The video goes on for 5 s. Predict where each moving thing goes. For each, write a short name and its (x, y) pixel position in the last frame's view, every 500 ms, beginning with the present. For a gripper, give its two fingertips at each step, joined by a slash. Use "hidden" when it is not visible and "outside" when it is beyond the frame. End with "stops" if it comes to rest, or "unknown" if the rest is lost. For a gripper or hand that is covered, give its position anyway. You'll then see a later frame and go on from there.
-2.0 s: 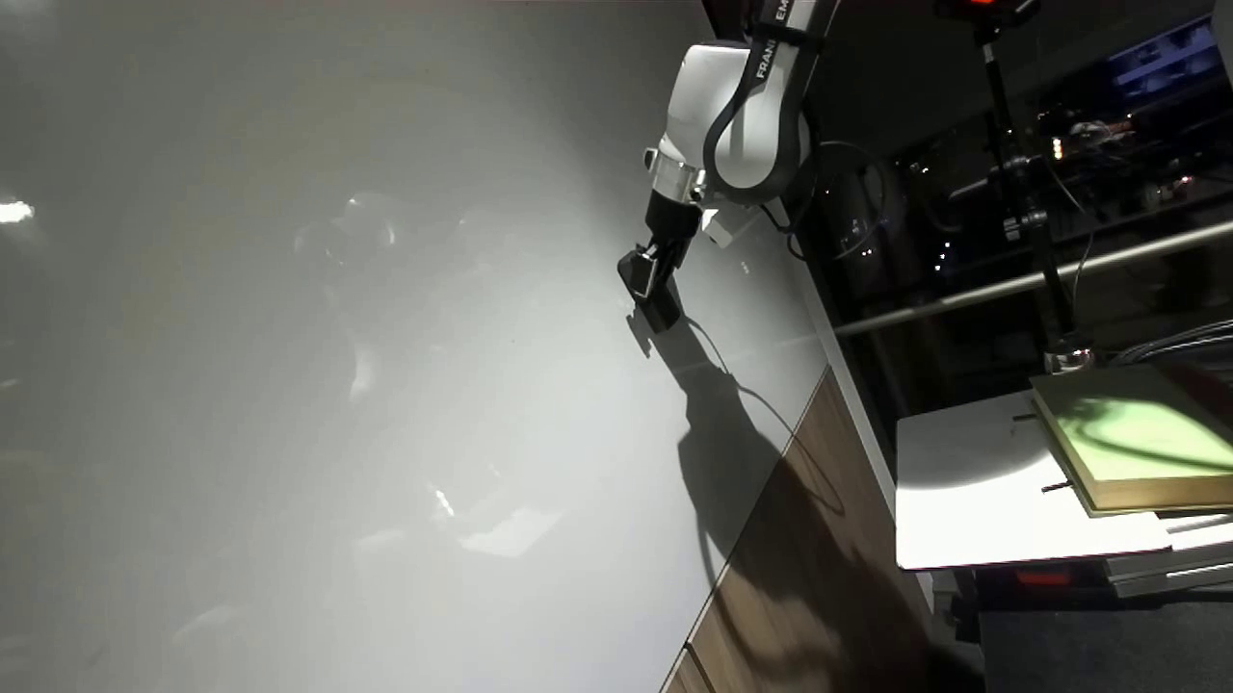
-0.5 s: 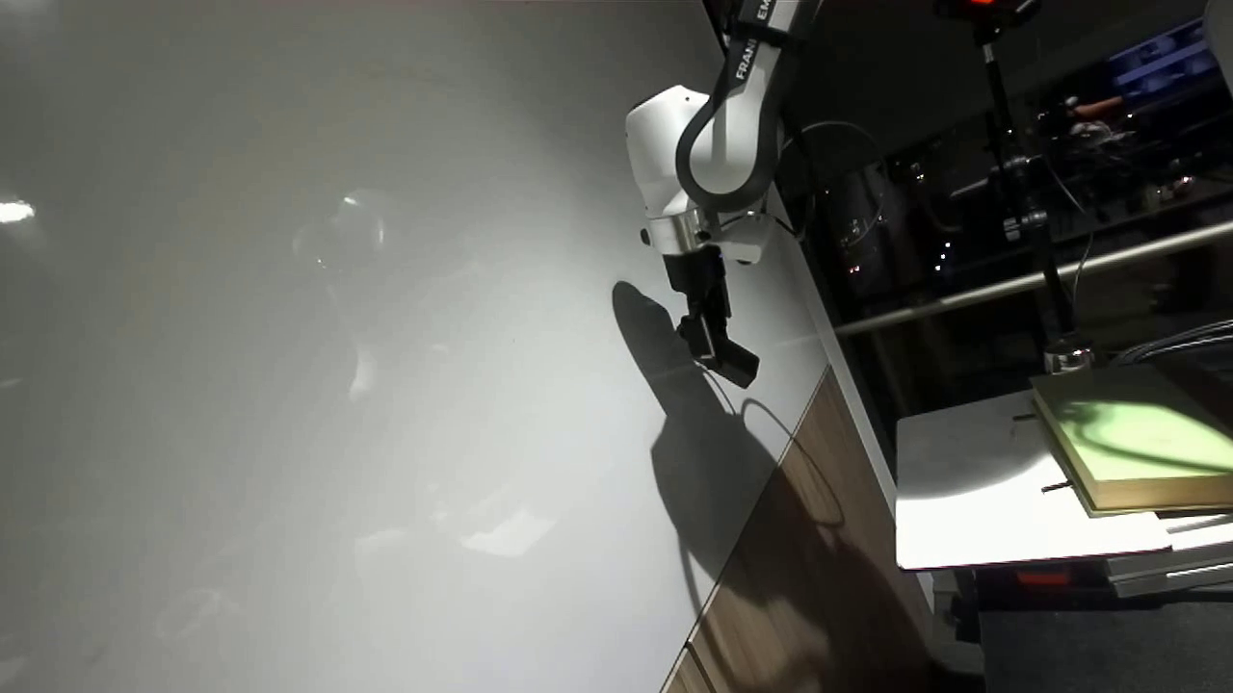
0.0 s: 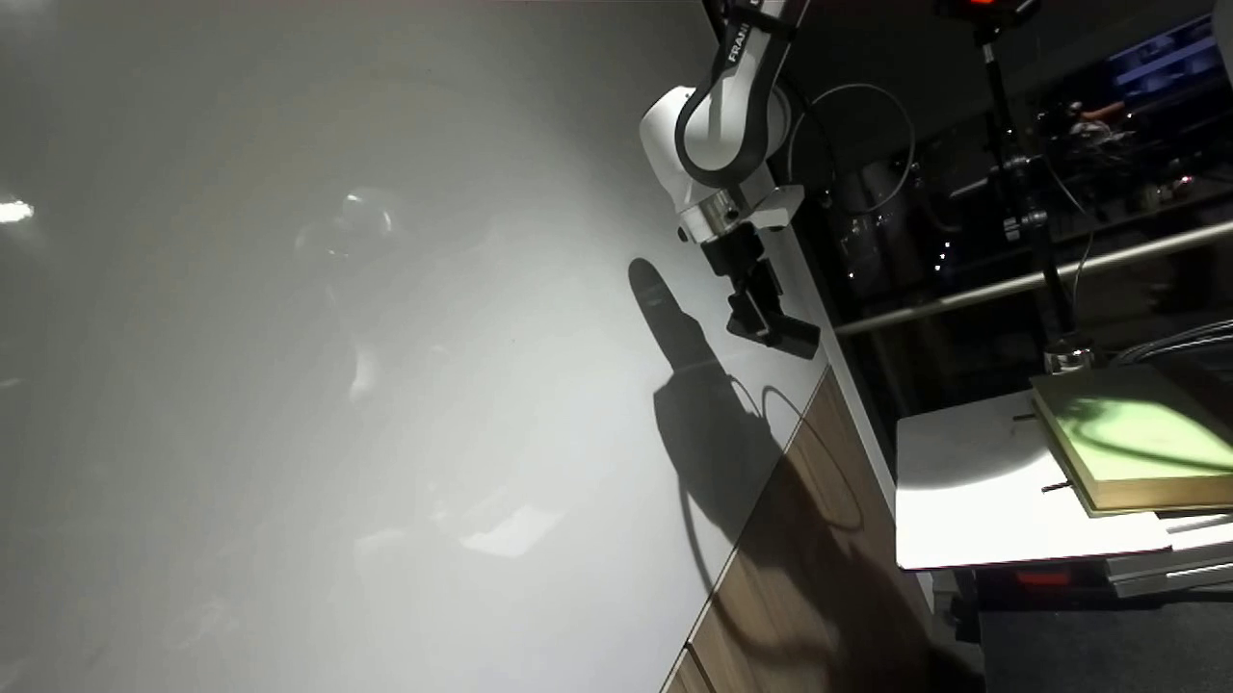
black whiteboard eraser: (774, 331) (735, 335) (715, 320) (695, 322) (675, 310) (656, 275) (643, 254) (641, 261) (649, 270) (657, 278) (664, 289)
gripper: (781, 330)/(775, 346) (740, 337)/(735, 352) (710, 318)/(705, 332) (709, 320)/(703, 335) (670, 318)/(663, 337) (661, 268)/(653, 288) (647, 251)/(633, 268) (645, 261)/(629, 276) (646, 265)/(629, 278) (659, 277)/(643, 290) (668, 292)/(652, 305)

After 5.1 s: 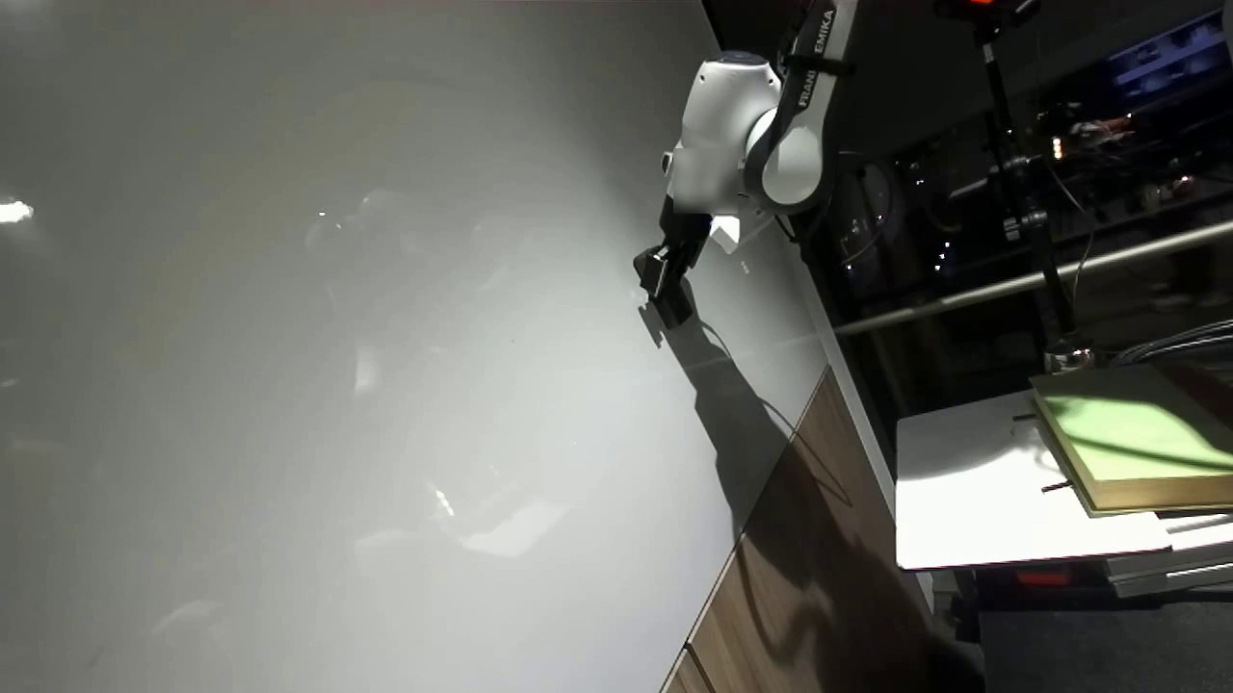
black whiteboard eraser: (665, 291) (659, 285) (652, 276) (659, 289) (676, 313) (668, 301) (644, 256) (645, 260) (653, 280) (662, 300) (667, 345)
gripper: (668, 292)/(652, 305) (663, 288)/(647, 301) (655, 279)/(638, 292) (662, 292)/(645, 305) (680, 315)/(664, 330) (674, 307)/(657, 321) (649, 260)/(629, 271) (650, 262)/(628, 271) (653, 270)/(632, 278) (665, 294)/(643, 300) (674, 340)/(652, 348)

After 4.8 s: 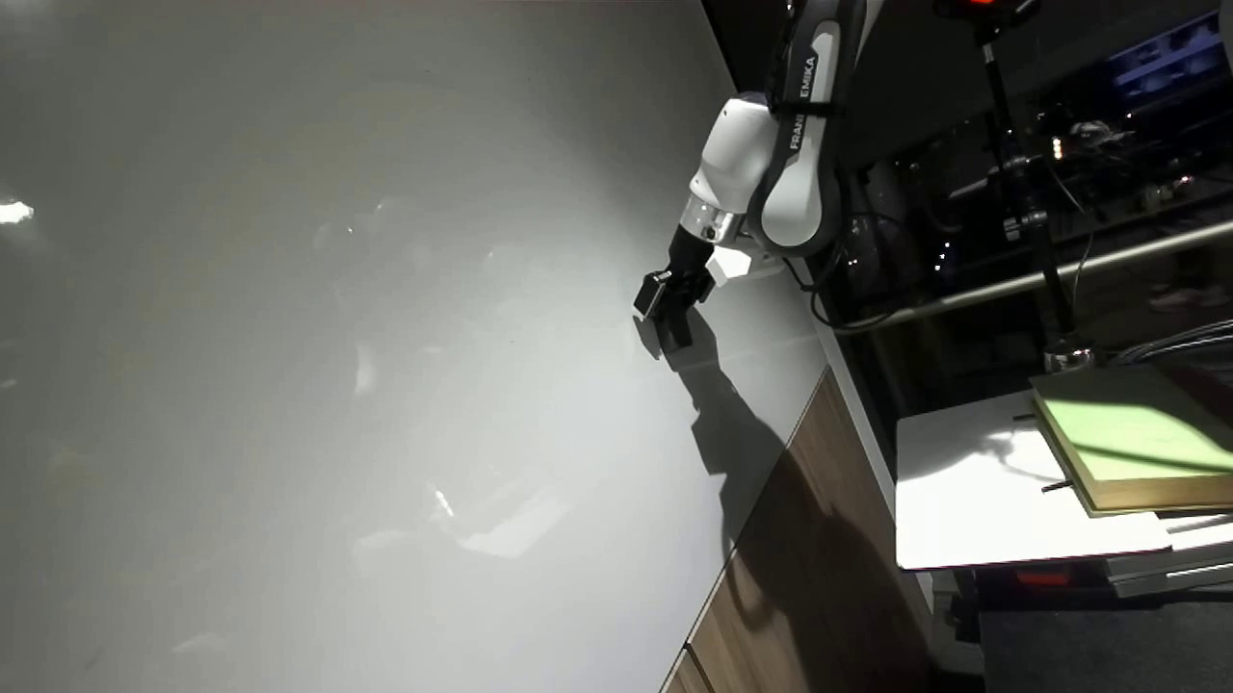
black whiteboard eraser: (667, 312) (668, 394) (686, 445) (741, 408) (810, 389) (871, 410) (893, 424) (898, 430) (903, 436) (918, 445) (927, 455)
gripper: (672, 322)/(650, 328) (670, 376)/(649, 389) (684, 461)/(667, 483) (754, 410)/(748, 429) (818, 391)/(823, 405) (879, 415)/(890, 430) (916, 438)/(929, 454) (925, 439)/(936, 456) (909, 439)/(918, 455) (927, 448)/(936, 466) (929, 449)/(939, 469)

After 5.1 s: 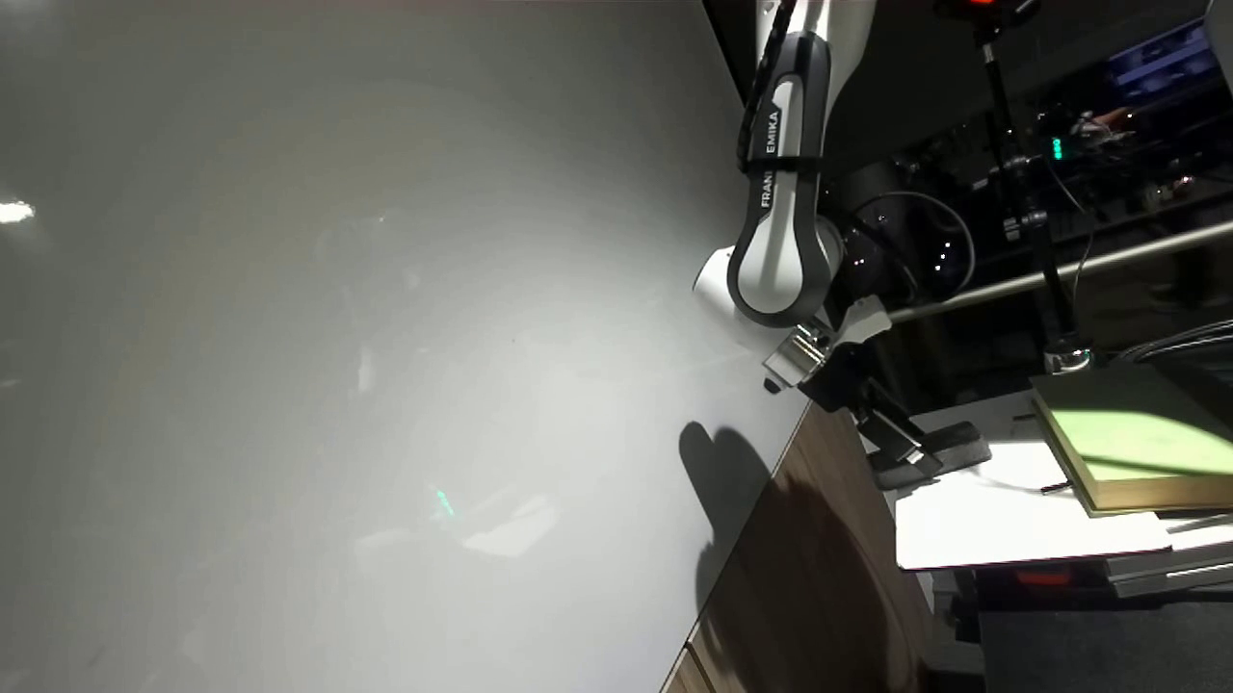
black whiteboard eraser: (929, 456) (929, 456) (929, 456) (929, 456) (921, 452) (905, 445) (903, 445) (917, 453) stops
gripper: (927, 447)/(937, 469) (918, 438)/(930, 468) (909, 450)/(920, 473) (909, 455)/(918, 475) (904, 453)/(912, 477) (882, 433)/(884, 460) (884, 440)/(879, 466) (894, 451)/(888, 476) (910, 452)/(906, 477) (903, 438)/(898, 479) (859, 415)/(857, 453)

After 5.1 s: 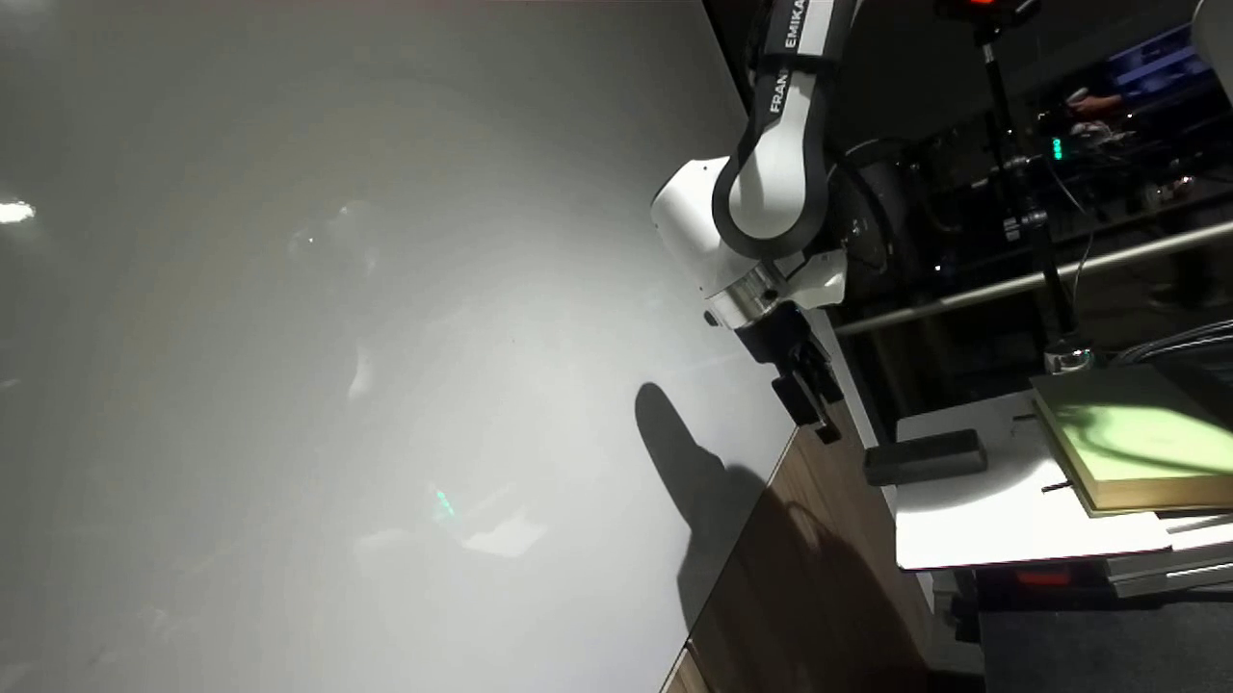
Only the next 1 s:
gripper: (837, 403)/(836, 440) (775, 349)/(770, 381) (760, 320)/(753, 350)

